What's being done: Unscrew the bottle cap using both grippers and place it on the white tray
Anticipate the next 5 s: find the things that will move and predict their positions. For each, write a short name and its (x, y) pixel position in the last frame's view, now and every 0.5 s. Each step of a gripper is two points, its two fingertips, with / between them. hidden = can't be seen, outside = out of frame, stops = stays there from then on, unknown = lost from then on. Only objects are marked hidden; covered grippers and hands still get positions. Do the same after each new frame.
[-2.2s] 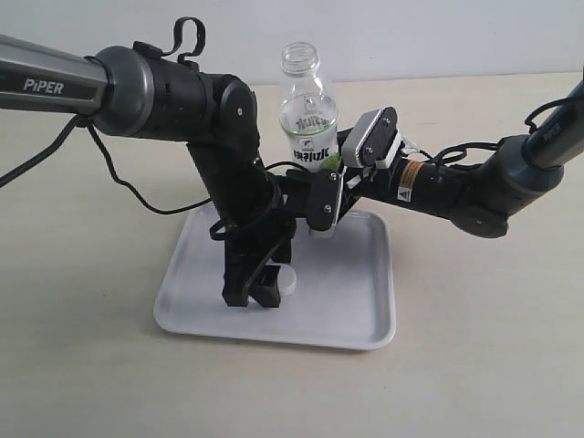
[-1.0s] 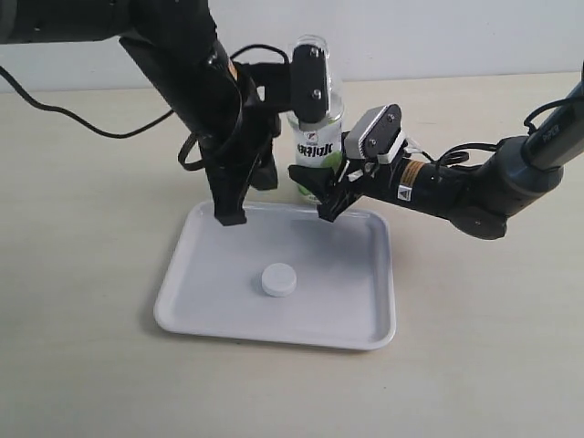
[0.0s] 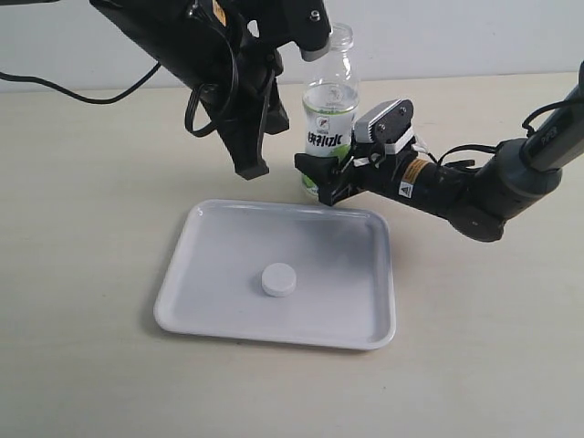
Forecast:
clear plastic bottle with lime label: (329, 116) (327, 116) (327, 116) (324, 118) (321, 121) stops
robot's left gripper: (282, 128)/(282, 129) (282, 129)/(282, 130) (280, 133)/(280, 133) (277, 138)/(277, 138) (277, 138)/(277, 139) (277, 138)/(277, 139) (276, 136)/(277, 137) (270, 100)/(270, 100) (239, 65)/(239, 66) (135, 61)/(136, 62) outside
robot's right gripper: (297, 157)/(330, 134) (290, 138)/(331, 111) (284, 133)/(325, 113) (293, 138)/(332, 118) (302, 150)/(335, 128) (349, 171)/(376, 150) (390, 177)/(409, 159) (392, 205)/(408, 196) (398, 193)/(402, 192) (402, 175)/(402, 175) (443, 125)/(443, 125)

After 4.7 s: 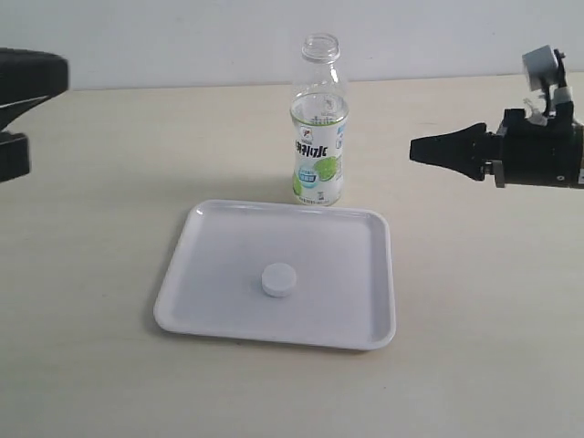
robot's left gripper: (62, 71)/(63, 72) outside outside outside outside outside outside outside outside outside outside
robot's right gripper: (411, 148)/(411, 148) (462, 116)/(463, 116) (497, 141)/(497, 141) (501, 140)/(501, 140) (575, 136)/(576, 136) outside outside outside stops

